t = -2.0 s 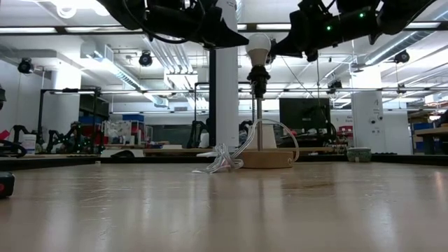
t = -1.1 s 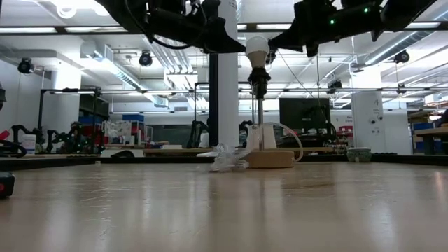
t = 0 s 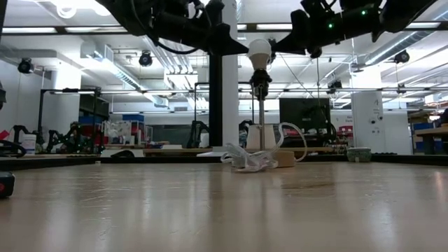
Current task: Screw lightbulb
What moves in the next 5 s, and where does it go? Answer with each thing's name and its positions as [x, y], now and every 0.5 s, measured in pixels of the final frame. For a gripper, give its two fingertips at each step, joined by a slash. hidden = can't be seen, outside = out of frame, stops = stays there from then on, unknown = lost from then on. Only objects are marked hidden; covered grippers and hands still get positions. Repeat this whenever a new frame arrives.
robot's left gripper: [250, 49]/[250, 49] [244, 51]/[244, 51] [253, 52]/[253, 52] [250, 48]/[250, 48] [249, 49]/[249, 49] [251, 43]/[251, 43] [254, 59]/[254, 59] [258, 60]/[258, 60] [254, 59]/[254, 59] [258, 53]/[258, 53] [258, 55]/[258, 55]
robot's right gripper: [271, 50]/[271, 50] [274, 43]/[274, 43] [273, 54]/[273, 54] [275, 48]/[275, 48] [273, 50]/[273, 50] [276, 52]/[276, 52] [274, 51]/[274, 51] [275, 53]/[275, 53] [278, 56]/[278, 56] [282, 41]/[282, 41] [273, 48]/[273, 48]

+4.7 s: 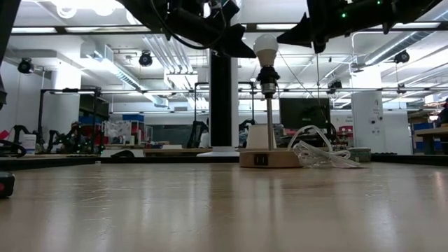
robot's left gripper: [258, 54]/[258, 54] [259, 54]/[259, 54] [259, 54]/[259, 54] [258, 56]/[258, 56] [255, 36]/[255, 36] [254, 57]/[254, 57] [256, 51]/[256, 51] [259, 53]/[259, 53] [250, 57]/[250, 57] stops
robot's right gripper: [276, 46]/[276, 46] [273, 48]/[273, 48] [273, 49]/[273, 49] [274, 50]/[274, 50] [277, 54]/[277, 54] [289, 55]/[289, 55] [282, 35]/[282, 36] [276, 48]/[276, 48] [281, 52]/[281, 52] [276, 65]/[278, 67] [276, 67]/[279, 70]

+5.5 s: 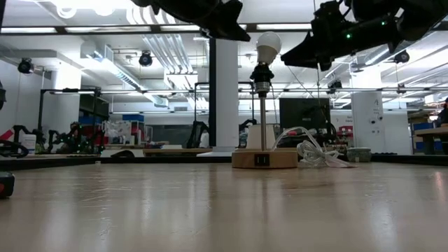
white lightbulb: [267, 50] [267, 50] [267, 50] [267, 46] [267, 29] [246, 60] [235, 66] [244, 73] [266, 86] [288, 98] [295, 113]
lamp with wooden base and cord: [264, 125] [264, 125] [264, 125] [264, 125] [264, 125] [262, 125] [249, 126] [243, 126] stops
robot's left gripper: [249, 39]/[249, 39] [247, 54]/[247, 54] [249, 56]/[249, 56] [254, 66]/[254, 66] [244, 20]/[244, 20] outside outside outside [176, 11]/[176, 11] [180, 36]/[180, 36] [129, 36]/[129, 36]
robot's right gripper: [281, 59]/[285, 63] [278, 63]/[281, 67] [265, 58]/[268, 64] [252, 56]/[256, 59] [255, 38]/[256, 41] [241, 70]/[241, 72] [229, 94]/[229, 94] [243, 51]/[242, 52] [287, 97]/[284, 98] [291, 117]/[289, 117] [281, 110]/[280, 111]

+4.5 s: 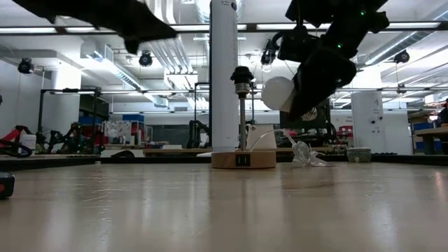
white lightbulb: [288, 98] [295, 113] [303, 132] [312, 152] stops
robot's left gripper: [180, 36]/[180, 36] [129, 36]/[129, 36] [122, 47]/[122, 47] [123, 47]/[123, 47] [126, 58]/[126, 58] [130, 76]/[130, 76] [131, 95]/[131, 95] [129, 112]/[129, 112] [128, 124]/[128, 124] [126, 133]/[126, 133] [126, 134]/[126, 134]
robot's right gripper: [291, 117]/[289, 117] [281, 110]/[280, 111] [322, 166]/[319, 163] [321, 167]/[316, 162] [317, 90]/[311, 95] outside/[376, 0] outside/[397, 1] [415, 16]/[399, 24] [413, 17]/[400, 24] stops

